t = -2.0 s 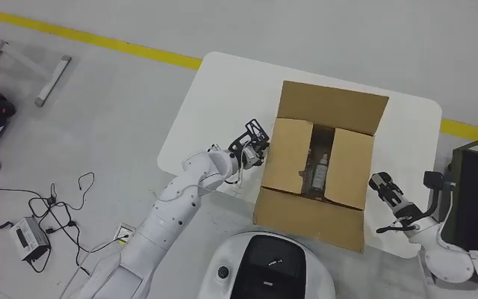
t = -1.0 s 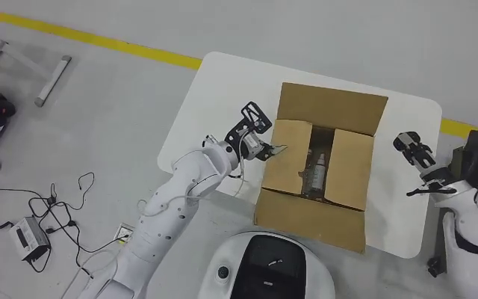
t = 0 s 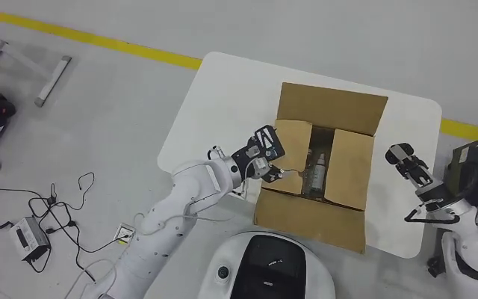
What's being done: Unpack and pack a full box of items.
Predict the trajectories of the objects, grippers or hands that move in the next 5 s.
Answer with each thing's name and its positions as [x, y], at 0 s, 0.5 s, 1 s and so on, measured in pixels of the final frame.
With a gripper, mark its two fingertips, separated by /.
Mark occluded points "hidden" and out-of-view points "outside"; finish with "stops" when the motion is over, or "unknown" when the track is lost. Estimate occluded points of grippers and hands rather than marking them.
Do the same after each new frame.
brown cardboard box: [319, 166] [319, 166] [319, 166] [319, 166] [319, 165] [320, 162] [321, 159] [322, 156] stops
left gripper: [297, 171]/[282, 145] [278, 173]/[270, 180] [266, 180]/[260, 197] [260, 191]/[252, 203] [259, 198]/[250, 206] [267, 199]/[257, 205] [275, 199]/[265, 204] [280, 189]/[269, 194] [280, 163]/[270, 172] [280, 143]/[271, 154] [282, 143]/[273, 154]
right gripper: [392, 147]/[389, 155] [391, 152]/[389, 158] [392, 154]/[390, 161] [394, 155]/[392, 162] [397, 157]/[395, 164] [403, 159]/[401, 165] [409, 161]/[407, 167] [408, 162]/[406, 168] [399, 161]/[397, 166] [393, 153]/[390, 160] [392, 122]/[391, 135]

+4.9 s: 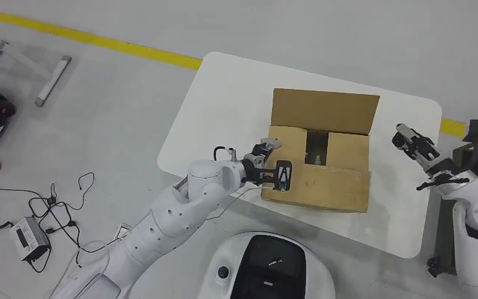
brown cardboard box: [321, 152] [321, 152] [321, 152] [320, 152] [316, 159] [314, 171] [314, 177] stops
left gripper: [282, 144]/[273, 155] [284, 141]/[275, 152] [286, 138]/[277, 149] [284, 136]/[275, 148] [284, 137]/[275, 148] [284, 139]/[275, 150] [283, 140]/[274, 151] [279, 144]/[270, 152] [277, 138]/[268, 148] [277, 134]/[269, 145] [279, 135]/[269, 145]
right gripper: [397, 126]/[395, 138] [368, 108]/[373, 122] [366, 102]/[369, 114] [362, 106]/[373, 114] [363, 116]/[377, 119] [367, 128]/[377, 124] [359, 141]/[366, 137] [348, 157]/[352, 156] [343, 164]/[346, 164] [335, 172]/[338, 173] [333, 170]/[335, 172]

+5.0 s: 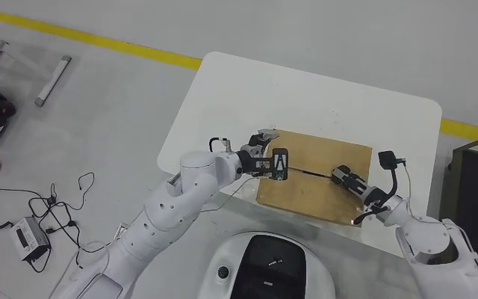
brown cardboard box: [314, 177] [314, 177] [314, 177] [314, 177] [314, 177] [314, 177] [314, 177] [316, 177] [322, 176] [323, 175] [327, 173]
left gripper: [279, 135]/[269, 145] [252, 145]/[249, 152] [248, 150]/[245, 156] [247, 147]/[244, 154] [253, 142]/[249, 150] [260, 146]/[255, 152] [259, 155]/[253, 157] [251, 153]/[245, 160] [262, 149]/[254, 158] [268, 153]/[260, 158] [266, 153]/[258, 159]
right gripper: [333, 170]/[335, 172] [335, 169]/[337, 170] [333, 170]/[335, 171] [333, 169]/[336, 170] [333, 169]/[336, 170] [332, 168]/[334, 170] [330, 168]/[333, 170] [334, 166]/[337, 167] [345, 160]/[347, 161] [346, 157]/[348, 158] [348, 154]/[350, 155]

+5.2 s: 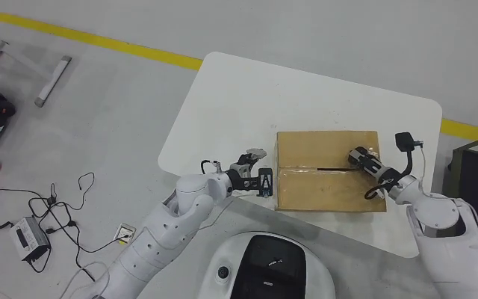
brown cardboard box: [330, 172] [336, 166] stops
left gripper: [264, 152]/[255, 159] [273, 143]/[264, 152] [281, 144]/[271, 152] [281, 144]/[271, 151] [278, 144]/[268, 151] [276, 144]/[266, 151] [278, 148]/[268, 153] [282, 153]/[272, 155] [284, 156]/[274, 157] [279, 150]/[269, 153] [262, 130]/[252, 140]
right gripper: [350, 152]/[353, 153] [359, 144]/[361, 146] [357, 145]/[359, 147] [356, 147]/[358, 148] [353, 147]/[355, 149] [351, 148]/[353, 149] [350, 148]/[353, 149] [350, 147]/[353, 149] [350, 147]/[353, 149] [353, 145]/[355, 147] [363, 136]/[362, 142]

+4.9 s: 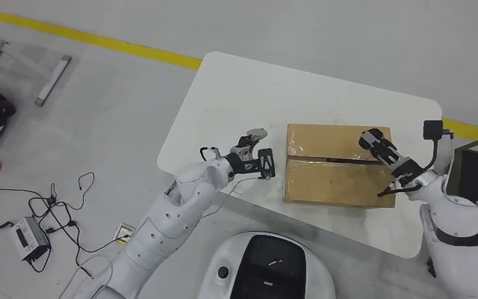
left gripper: [266, 132]/[255, 141] [247, 121]/[240, 133] [243, 119]/[237, 131] [245, 121]/[238, 132] [247, 120]/[239, 131] [254, 121]/[245, 132] [265, 133]/[254, 137] [274, 153]/[265, 143] [280, 172]/[275, 148] [283, 177]/[277, 145] [285, 171]/[274, 144]
right gripper: [363, 134]/[363, 140] [362, 144]/[360, 150] [361, 147]/[360, 153] [355, 154]/[355, 159] [361, 153]/[361, 158] [370, 149]/[370, 154] [369, 151]/[369, 155] [367, 151]/[367, 155] [365, 149]/[365, 153] stops

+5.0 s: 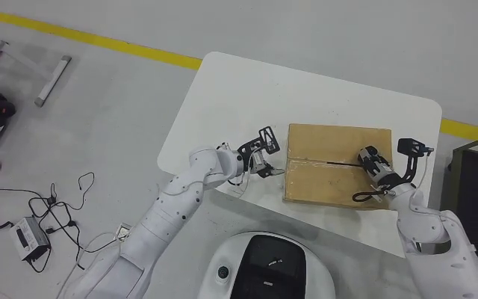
left gripper: [285, 171]/[274, 144] [284, 167]/[276, 147] [285, 167]/[276, 147] [285, 166]/[278, 149] [285, 162]/[281, 153] [284, 158]/[282, 153] [283, 155]/[282, 152] [284, 155]/[283, 152] [284, 155]/[283, 152] [283, 155]/[281, 152] [279, 154]/[277, 151]
right gripper: [361, 150]/[361, 154] [361, 150]/[361, 153] [361, 149]/[361, 153] [361, 149]/[361, 152] [359, 149]/[359, 152] [357, 149]/[357, 153] [355, 149]/[355, 153] [355, 147]/[355, 151] [345, 144]/[346, 149] [331, 149]/[331, 153] [330, 151]/[330, 155]

